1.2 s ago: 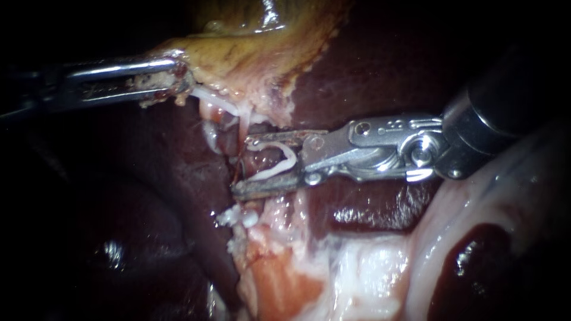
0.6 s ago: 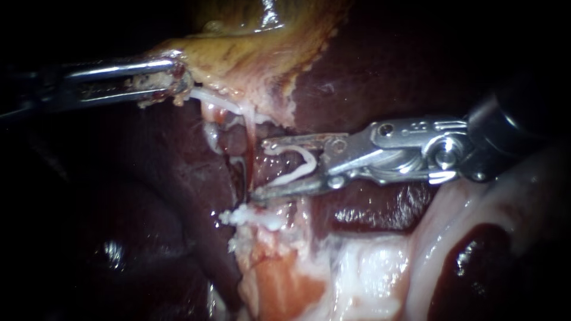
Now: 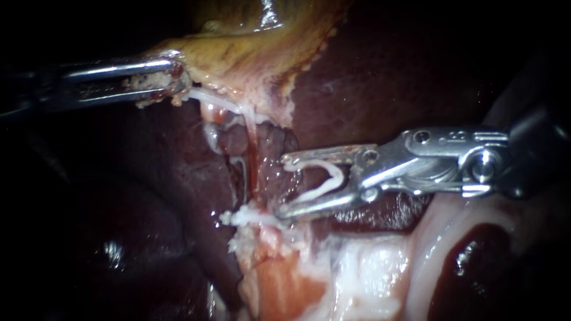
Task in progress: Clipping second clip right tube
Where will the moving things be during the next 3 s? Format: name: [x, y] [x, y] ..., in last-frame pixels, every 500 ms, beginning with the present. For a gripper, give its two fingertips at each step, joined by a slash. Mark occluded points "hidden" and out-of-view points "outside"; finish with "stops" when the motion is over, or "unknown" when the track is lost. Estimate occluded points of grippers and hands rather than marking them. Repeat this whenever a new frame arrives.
white surgical clip: [319, 181] [272, 205] [255, 220] [261, 235] [261, 242] [259, 239] [259, 235]
right gripper: [284, 160]/[277, 214] [239, 187]/[232, 239] [220, 204]/[216, 256] [223, 216]/[221, 273] [221, 235]/[220, 274] [218, 241]/[217, 262] [217, 240]/[217, 254]

